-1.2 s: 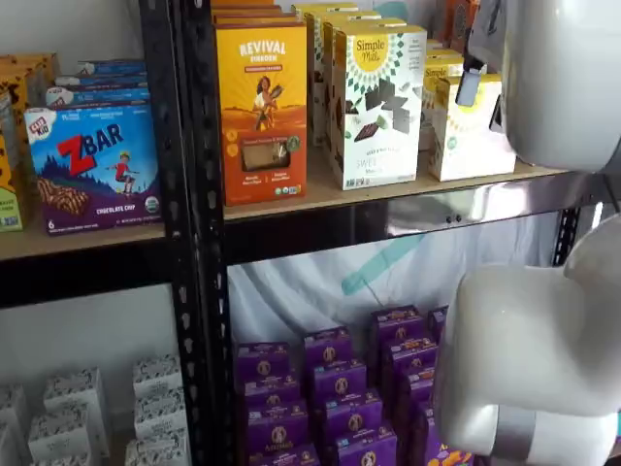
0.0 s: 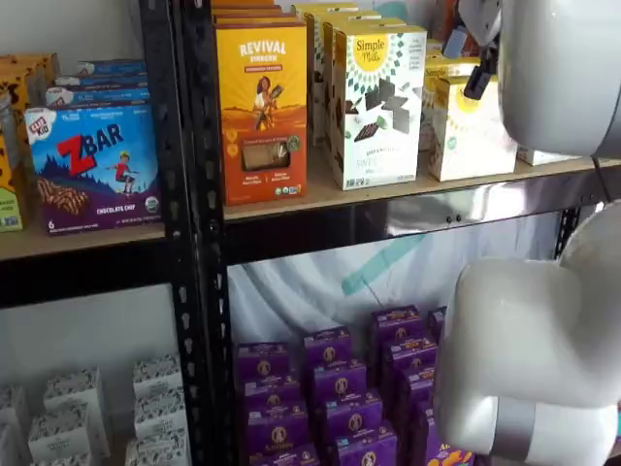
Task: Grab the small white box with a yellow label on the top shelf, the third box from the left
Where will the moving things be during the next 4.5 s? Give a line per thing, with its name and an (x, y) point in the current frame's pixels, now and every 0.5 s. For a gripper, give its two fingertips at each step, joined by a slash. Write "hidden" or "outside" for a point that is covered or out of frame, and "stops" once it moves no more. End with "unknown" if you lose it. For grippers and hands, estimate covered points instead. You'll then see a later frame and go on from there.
small white box with yellow label: (473, 128) (473, 128) (473, 128) (473, 128) (473, 128) (473, 128) (473, 128) (475, 128) (480, 129) (488, 130)
robot gripper: (451, 56)/(472, 97) (453, 66)/(475, 105) (454, 76)/(478, 113) (455, 85)/(481, 120) (454, 88)/(478, 120) (454, 90)/(474, 119) (454, 92)/(468, 119) (454, 94)/(467, 119) (458, 94)/(470, 118) (465, 93)/(476, 116)

